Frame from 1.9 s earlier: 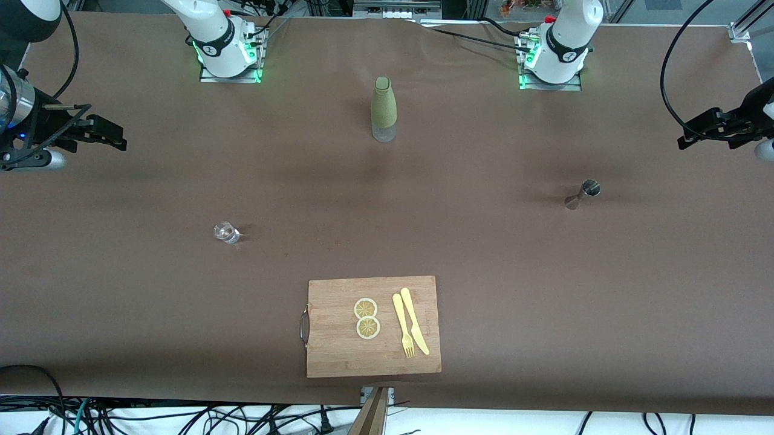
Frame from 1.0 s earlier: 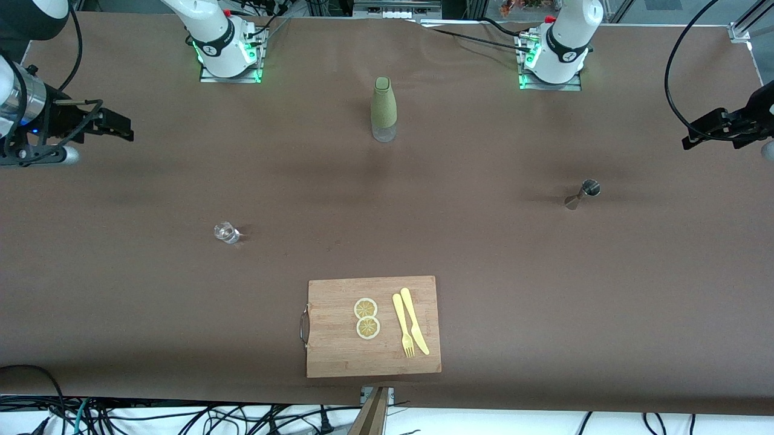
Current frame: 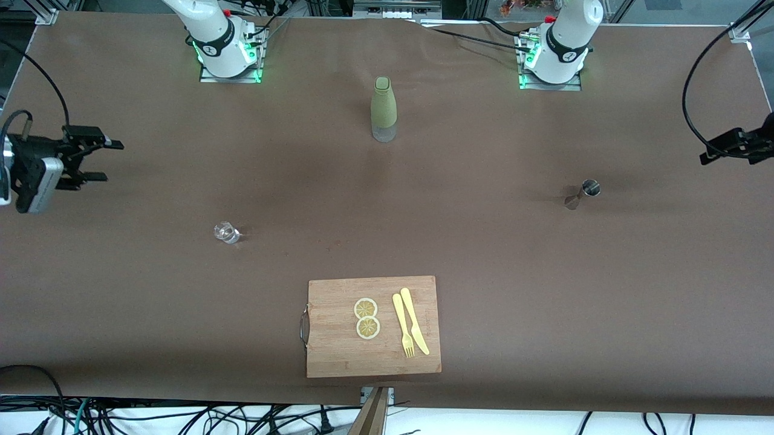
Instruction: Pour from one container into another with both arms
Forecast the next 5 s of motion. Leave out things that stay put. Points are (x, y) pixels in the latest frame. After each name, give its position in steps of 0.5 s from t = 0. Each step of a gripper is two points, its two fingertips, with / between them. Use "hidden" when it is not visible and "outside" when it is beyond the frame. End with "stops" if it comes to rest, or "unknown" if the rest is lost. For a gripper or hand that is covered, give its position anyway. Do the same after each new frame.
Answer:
small clear glass: (226, 232) (226, 232) (226, 232) (226, 232) (226, 232) (226, 232) (226, 232) (226, 232) (237, 228) (255, 220) (273, 213)
robot's left gripper: (703, 160)/(747, 160) (719, 166)/(759, 180) (687, 166)/(712, 192) (656, 176)/(671, 206) (609, 175)/(617, 204) (582, 175)/(586, 204) (583, 182)/(587, 210) (577, 190)/(581, 212) (574, 190)/(577, 211) stops
robot's right gripper: (106, 176)/(121, 147) (149, 218)/(152, 185) (183, 237)/(183, 204) (210, 246)/(210, 215) (225, 250)/(224, 219) (233, 249)/(232, 219) (237, 246)/(236, 222) (245, 238)/(245, 229) (254, 227)/(254, 222) (273, 214)/(271, 209) (295, 205)/(293, 200)

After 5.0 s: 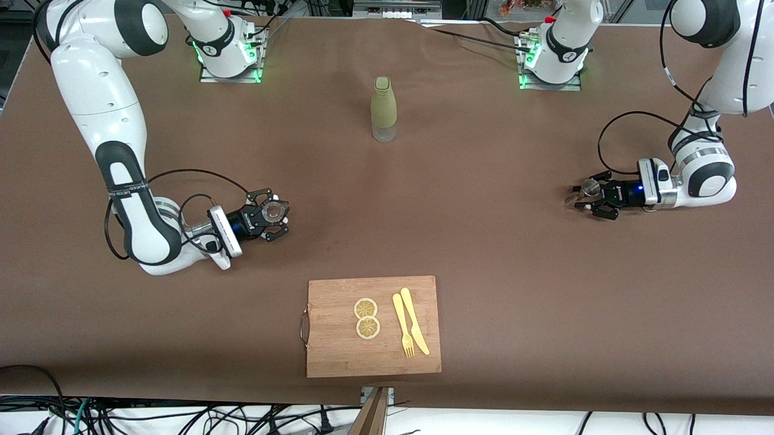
small clear glass: (273, 213) (280, 213) (280, 213) (279, 213) (279, 213) (279, 213) (275, 214) (266, 219) (256, 223) (293, 229) (332, 228)
metal jigger: (583, 195) (583, 195) (583, 195) (583, 194) (583, 193) (580, 193) (558, 201) (513, 219) (468, 236) (430, 235) (400, 226)
robot's left gripper: (573, 191)/(575, 206) (576, 190)/(578, 204) (576, 191)/(577, 203) (575, 190)/(577, 202) (576, 192)/(577, 199) (576, 190)/(577, 197) (553, 204)/(554, 211) (510, 231)/(511, 238) (459, 240)/(462, 247) (422, 236)/(425, 243) (396, 228)/(401, 234)
robot's right gripper: (295, 205)/(293, 200) (303, 203)/(300, 198) (301, 204)/(299, 199) (301, 203)/(299, 198) (301, 203)/(299, 198) (301, 202)/(299, 197) (300, 201)/(297, 196) (293, 196)/(290, 190) (282, 218)/(281, 212) (312, 238)/(312, 232) (354, 230)/(354, 224)

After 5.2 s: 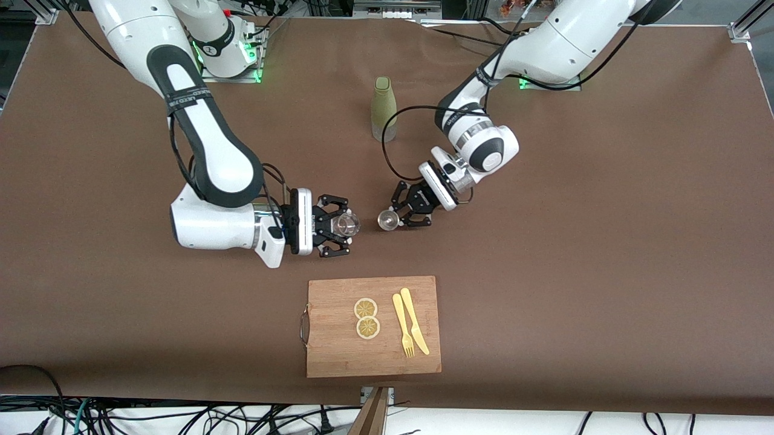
small clear glass: (346, 225) (349, 222) (352, 218) (355, 214) (360, 210) (360, 209) (365, 211) (332, 214) (255, 220) (224, 224) (215, 226)
metal jigger: (388, 220) (377, 215) (375, 215) (375, 216) (375, 217) (375, 217) (375, 217) (395, 235) (441, 247) (450, 249) (456, 253)
robot's left gripper: (384, 220)/(388, 227) (371, 214)/(375, 220) (372, 215)/(377, 222) (371, 217)/(376, 223) (372, 218)/(376, 224) (372, 218)/(376, 225) (372, 219)/(376, 225) (389, 235)/(394, 241) (431, 246)/(437, 252) (444, 247)/(450, 252) (447, 249)/(453, 255)
robot's right gripper: (363, 230)/(363, 224) (366, 227)/(365, 221) (359, 225)/(358, 219) (364, 222)/(363, 216) (364, 222)/(363, 216) (365, 221)/(364, 216) (372, 219)/(372, 213) (356, 217)/(356, 211) (284, 219)/(283, 212) (249, 223)/(248, 217) (239, 227)/(238, 222)

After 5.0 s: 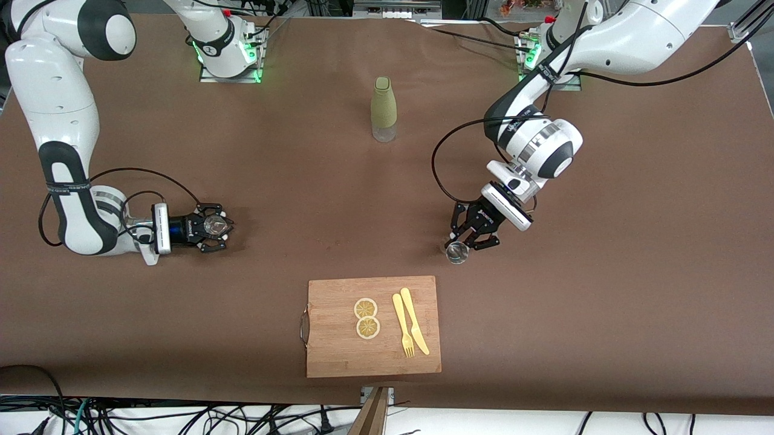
metal jigger: (456, 253) (466, 251) (475, 238) (502, 216) (534, 192) (551, 177) (562, 174) stops
robot's left gripper: (447, 249)/(453, 255) (460, 252)/(466, 258) (465, 241)/(470, 247) (494, 219)/(497, 226) (530, 190)/(531, 197) (546, 177)/(546, 183) (557, 174)/(557, 180) (560, 171)/(560, 186) (578, 166)/(578, 193) (630, 166)/(629, 197) (665, 153)/(669, 190)
robot's right gripper: (239, 227)/(238, 222) (243, 229)/(243, 224) (240, 236)/(239, 216) (210, 240)/(209, 209) (153, 239)/(154, 205) (112, 238)/(124, 203) (64, 185)/(97, 159) (40, 118)/(86, 117) (20, 130)/(70, 133) (48, 140)/(96, 139) (52, 140)/(100, 139)

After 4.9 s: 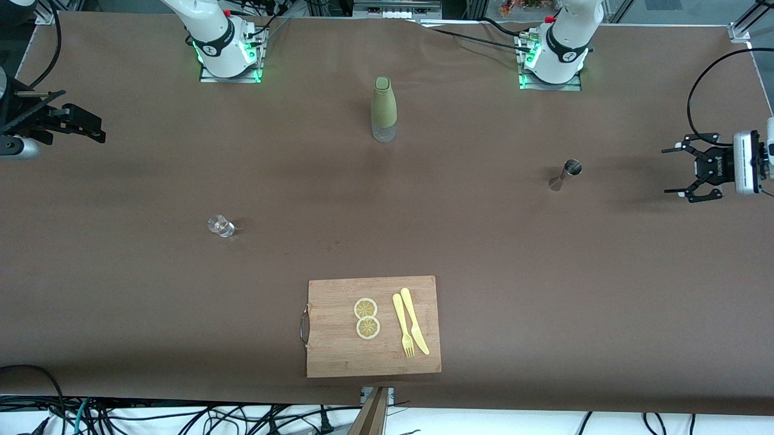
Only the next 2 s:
robot's left gripper: (662, 154)/(665, 190) (664, 144)/(684, 177) (664, 130)/(706, 144) (642, 131)/(688, 131) (647, 135)/(694, 133)

